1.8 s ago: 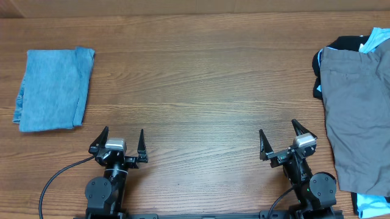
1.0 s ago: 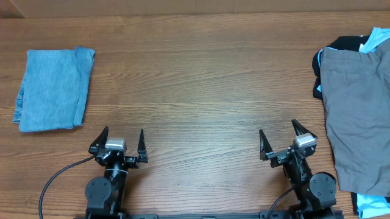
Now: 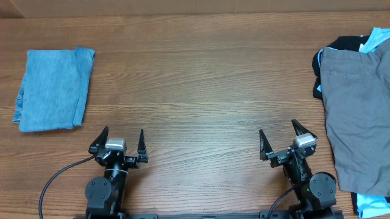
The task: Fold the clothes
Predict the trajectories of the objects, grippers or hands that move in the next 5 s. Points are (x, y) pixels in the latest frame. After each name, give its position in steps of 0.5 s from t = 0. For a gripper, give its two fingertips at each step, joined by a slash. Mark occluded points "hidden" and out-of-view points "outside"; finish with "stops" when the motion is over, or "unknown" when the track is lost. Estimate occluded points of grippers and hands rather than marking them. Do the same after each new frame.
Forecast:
robot's right gripper: (260, 131)/(291, 121) (260, 131)/(291, 121) (260, 131)/(291, 121) (260, 138)/(291, 121) (321, 127)/(371, 109) (305, 89)/(349, 90) (293, 44)/(331, 49) (329, 46)/(354, 54) (315, 52)/(337, 57) (326, 49)/(336, 52) (334, 56)/(334, 56)

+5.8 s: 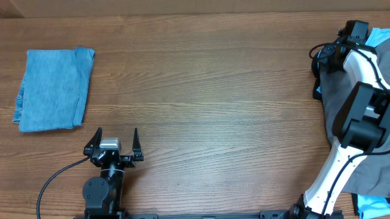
grey shorts: (364, 116) (369, 114) (244, 103) (235, 102) (225, 101) (216, 99) (219, 100) (222, 101) (224, 102) (225, 104) (227, 105)
robot's right gripper: (329, 59)/(329, 59) (383, 10)/(384, 10) (185, 38)/(193, 35) (224, 61)/(259, 52) (274, 107)/(274, 107) (270, 126)/(270, 126) (273, 130)/(273, 130) (292, 116)/(292, 116) (305, 89)/(306, 89) (279, 123)/(279, 123) (291, 130)/(291, 130)

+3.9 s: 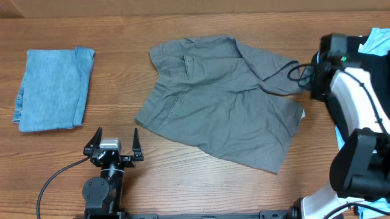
robot's left gripper: (102, 129)/(135, 129) (102, 129)/(135, 129) (102, 129)/(135, 129) (102, 129)/(135, 129) (102, 129)/(135, 129) (115, 122)/(148, 131) (117, 56)/(149, 56) (146, 52)/(161, 45) (158, 51)/(163, 47) (162, 30)/(164, 30) (147, 49)/(172, 47)
robot's right gripper: (310, 86)/(310, 86) (284, 122)/(284, 122) (283, 130)/(283, 130) (302, 101)/(302, 101) (288, 87)/(315, 99) stops

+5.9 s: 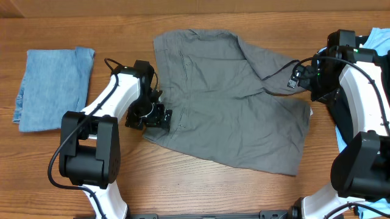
grey shorts: (227, 102) (227, 103) (219, 112) stops
robot's left gripper: (143, 129)/(169, 130) (150, 140)/(156, 140) (141, 153)/(148, 153) (132, 125)/(159, 122) (164, 109)/(164, 109) (145, 83)/(168, 76) (137, 72)/(168, 63) stops
robot's right gripper: (288, 86)/(315, 99) (288, 86)/(315, 99) (288, 86)/(315, 99) (288, 86)/(315, 99) (288, 86)/(315, 99) (288, 85)/(315, 98) (289, 74)/(316, 86) (252, 69)/(275, 69) (243, 81)/(257, 74) (237, 84)/(254, 76) (248, 81)/(248, 80)

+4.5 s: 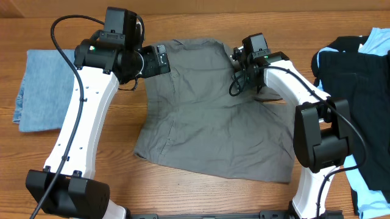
robot's right gripper: (237, 84)/(254, 76) (248, 81)/(248, 80) (260, 43)/(260, 43) (280, 20)/(310, 18) (272, 65)/(272, 65) (288, 86)/(288, 86) (288, 52)/(289, 52) (281, 90)/(281, 90) (280, 76)/(280, 76) (212, 65)/(212, 65) (197, 90)/(197, 90)

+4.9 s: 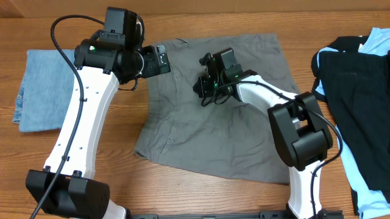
robot's left gripper: (137, 73)/(168, 64) (137, 73)/(168, 64) (137, 73)/(168, 64) (137, 73)/(168, 64) (137, 73)/(168, 64) (137, 73)/(168, 64) (138, 66)/(168, 57) (137, 112)/(166, 105) (135, 133)/(163, 126) (140, 146)/(155, 142) (140, 151)/(140, 151)
robot's right gripper: (195, 89)/(195, 89) (202, 87)/(202, 87) (228, 84)/(228, 85) (245, 78)/(245, 78) (316, 78)/(333, 87) (295, 129)/(309, 141) (284, 137)/(306, 156) (282, 149)/(301, 170) (279, 155)/(293, 173) (279, 157)/(291, 173) (282, 164)/(282, 164)

